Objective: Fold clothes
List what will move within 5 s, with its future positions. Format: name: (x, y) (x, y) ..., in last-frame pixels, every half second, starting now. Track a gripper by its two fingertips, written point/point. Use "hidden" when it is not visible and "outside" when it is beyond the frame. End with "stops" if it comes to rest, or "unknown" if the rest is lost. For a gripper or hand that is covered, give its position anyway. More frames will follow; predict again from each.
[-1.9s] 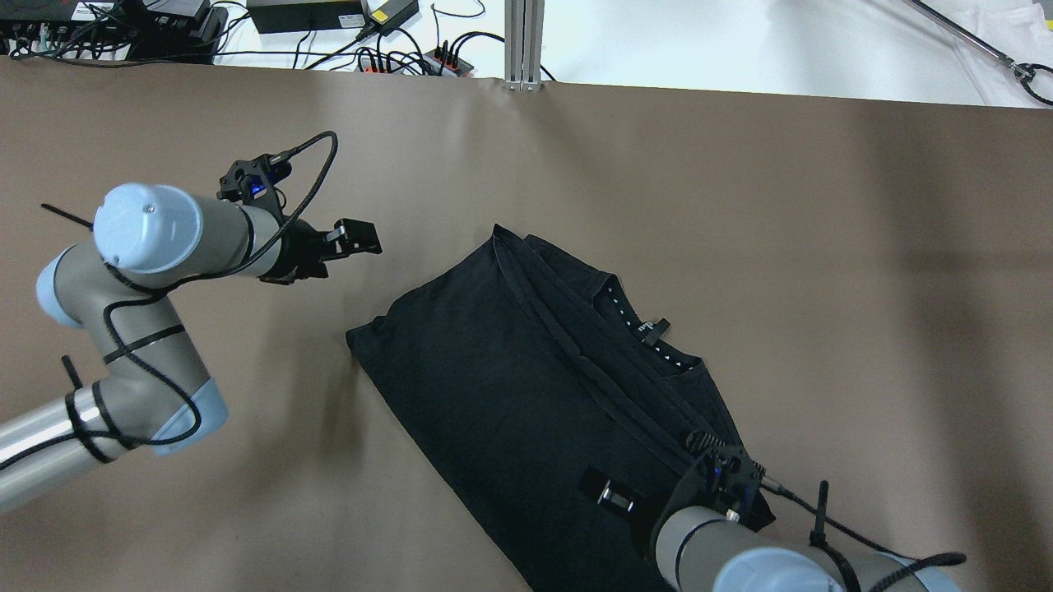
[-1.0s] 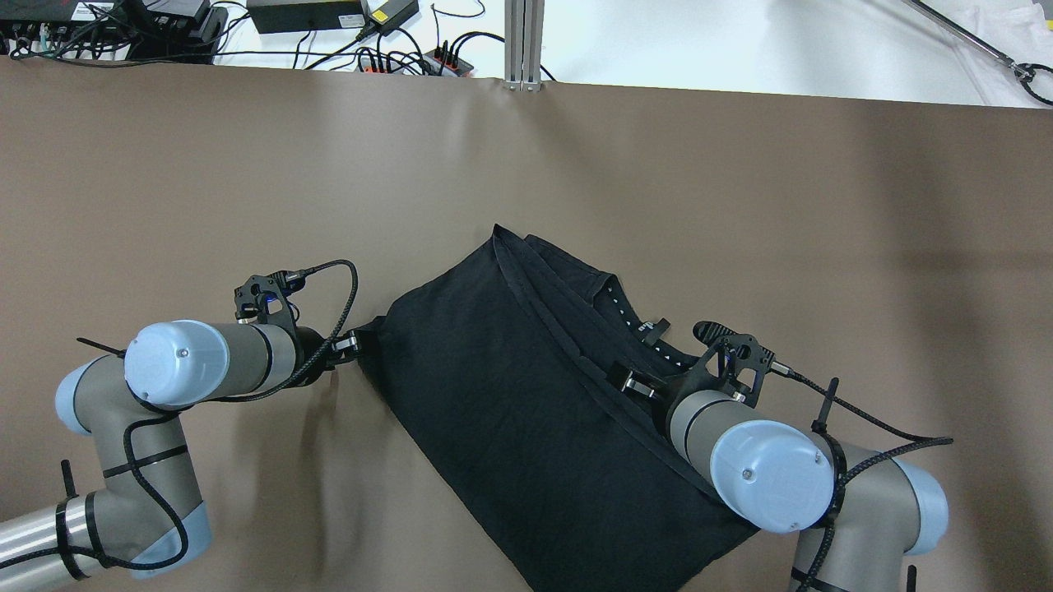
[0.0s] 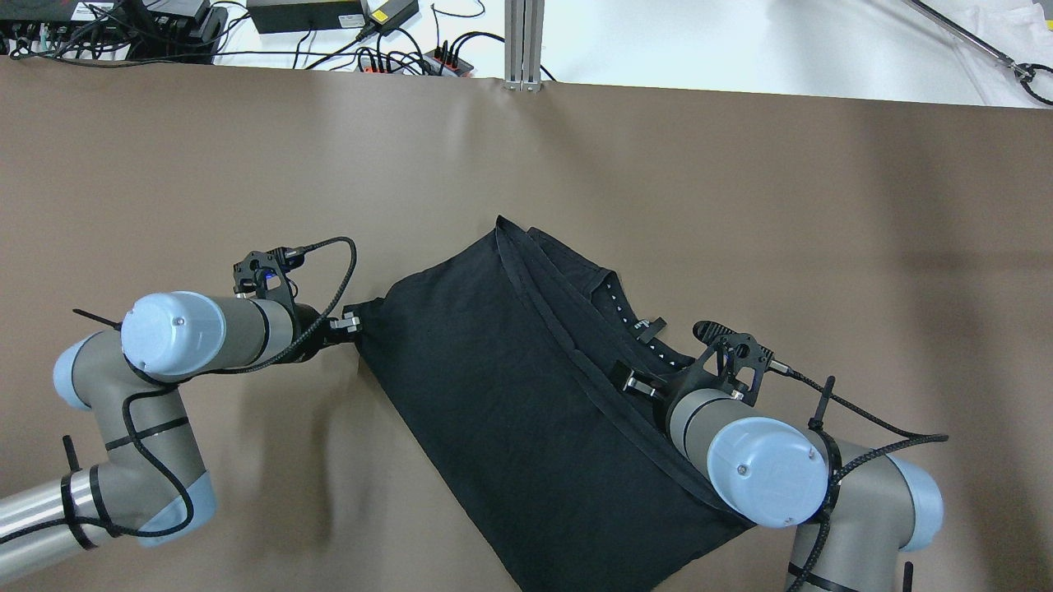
black T-shirt: (561, 408) (536, 387) (526, 342) (522, 331) stops
robot's left gripper: (359, 336)/(359, 336) (378, 256)/(379, 256) (443, 164)/(443, 164) (456, 146)/(474, 140) (424, 156)/(473, 138) stops
robot's right gripper: (625, 370)/(680, 397) (625, 370)/(680, 397) (623, 371)/(678, 398) (609, 372)/(663, 398) (554, 400)/(611, 416) (559, 447)/(579, 445) (556, 451)/(576, 446) (556, 453)/(581, 446) (559, 456)/(577, 451) stops

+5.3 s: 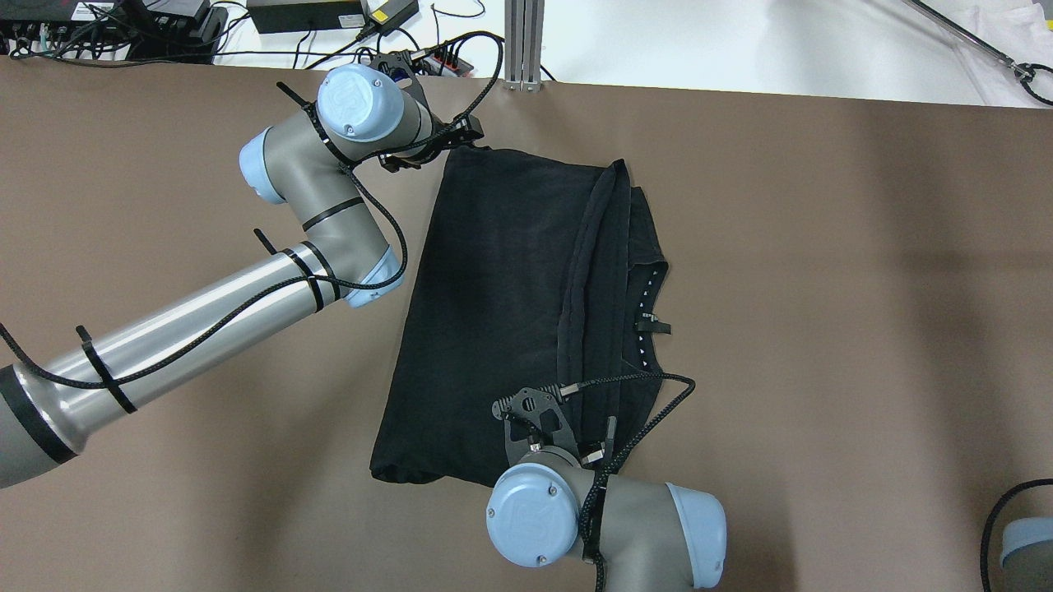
black T-shirt: (522, 331) (526, 337) (555, 365) stops
robot's right gripper: (564, 452)/(564, 451) (606, 471)/(607, 471) (662, 500)/(665, 500) (656, 470)/(698, 461) (614, 411)/(673, 394) (613, 407)/(668, 389) (642, 399)/(697, 378) (678, 383)/(732, 359) (617, 335)/(671, 314) (626, 300)/(678, 282) (639, 291)/(693, 275)

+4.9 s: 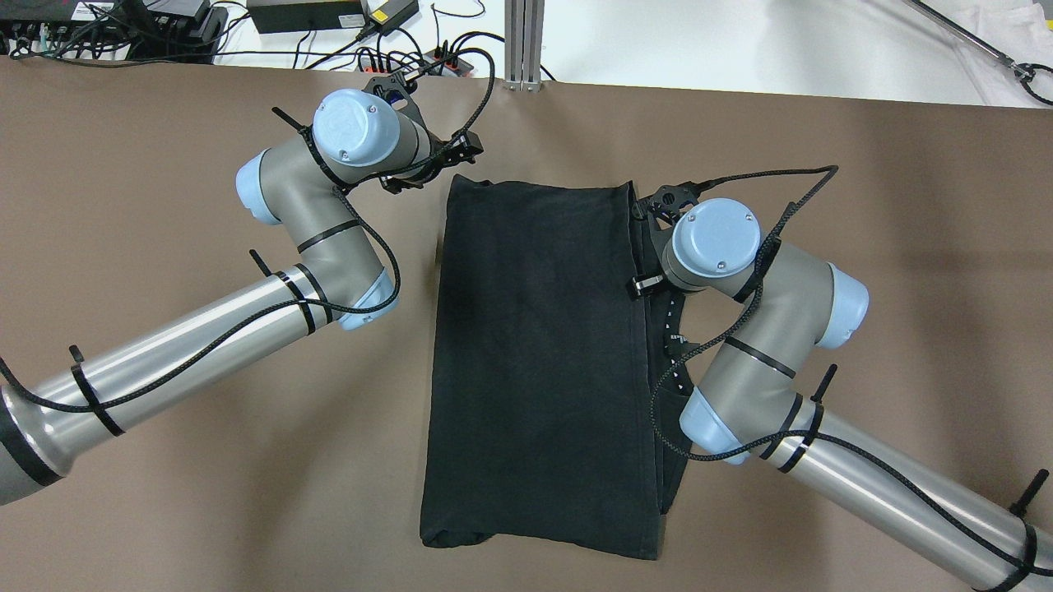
robot's left gripper: (423, 181)/(470, 157) (424, 180)/(472, 156) (425, 177)/(472, 153) (428, 179)/(475, 156) (432, 181)/(480, 159) (437, 187)/(485, 164) (439, 188)/(487, 165) (440, 188)/(488, 166) (441, 188)/(489, 166) (446, 188)/(494, 164) (444, 233)/(490, 202)
robot's right gripper: (645, 287)/(697, 268) (609, 344)/(668, 356) (621, 435)/(659, 465) (635, 507)/(667, 534) (639, 516)/(667, 538) (649, 487)/(674, 506) (650, 490)/(675, 509) (652, 497)/(674, 513) (656, 505)/(658, 508) (648, 502)/(649, 503) (648, 495)/(649, 496)

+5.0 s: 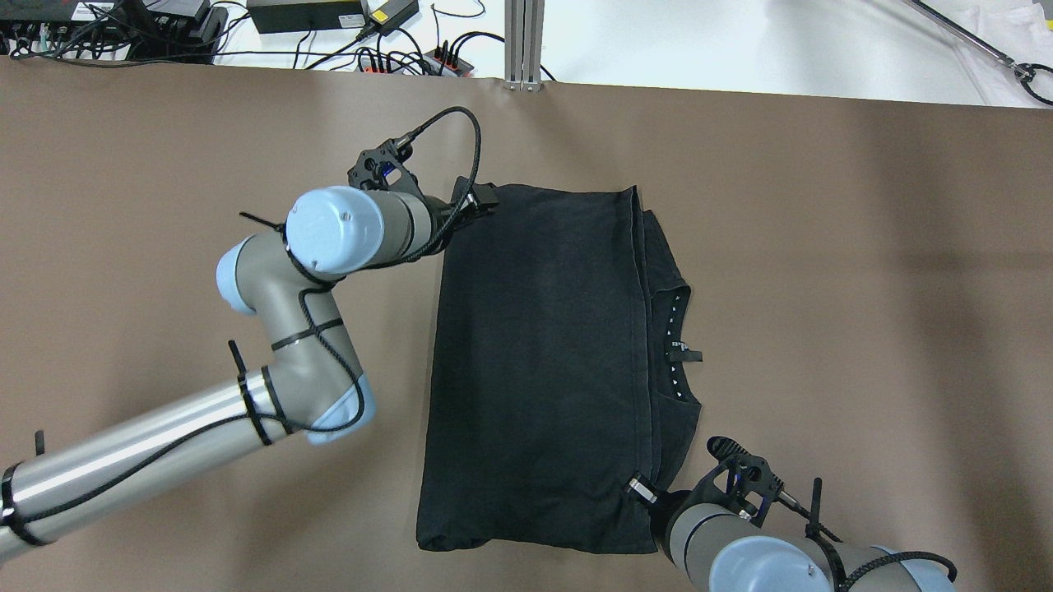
black T-shirt: (556, 370) (556, 369) (556, 367) (556, 367) (556, 367) (555, 368) (554, 361) (557, 315) (558, 282) (556, 273) (553, 264)
robot's left gripper: (445, 241)/(490, 209) (418, 399)/(463, 361) (397, 493)/(435, 462) (408, 525)/(435, 502) (420, 542)/(440, 524) (433, 532)/(434, 531) (439, 495)/(440, 493) (446, 291)/(447, 289) (464, 168)/(465, 166) (430, 142)/(452, 115) (415, 138)/(454, 99)
robot's right gripper: (648, 494)/(649, 495) (647, 489)/(648, 490) (646, 487)/(647, 488) (644, 486)/(646, 487) (644, 486)/(645, 487) (643, 486)/(644, 487) (640, 449)/(641, 450) (635, 287)/(636, 288) (638, 208)/(639, 209) (637, 137)/(666, 159) (647, 121)/(694, 147)

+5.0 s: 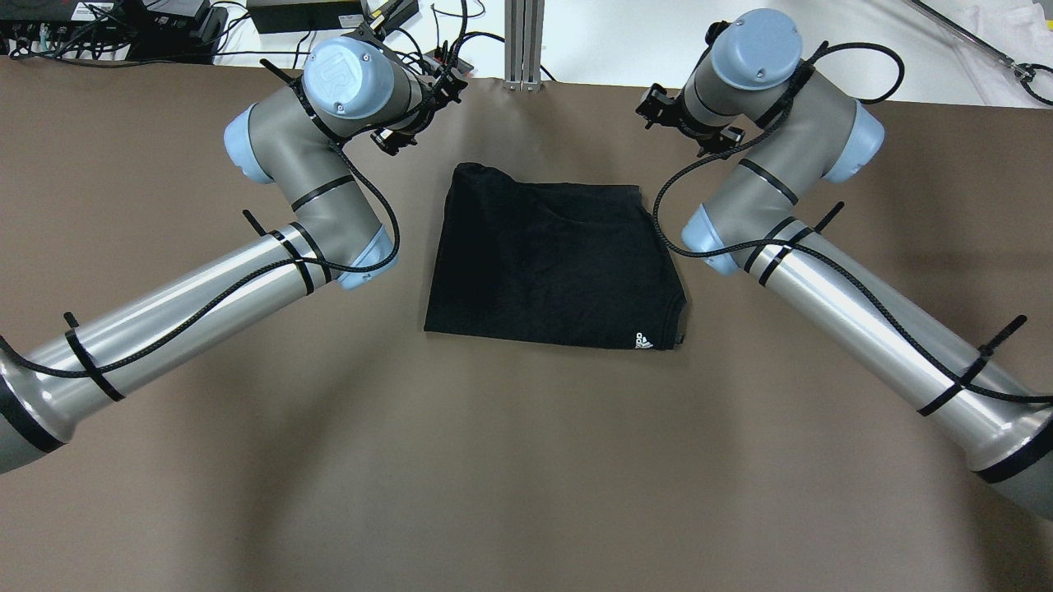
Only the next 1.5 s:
robot's left gripper: (414, 136)/(454, 98) (257, 110)/(313, 110) outside/(62, 127) outside
robot's right gripper: (651, 121)/(699, 146) (797, 144)/(853, 141) (987, 170)/(1048, 147) outside

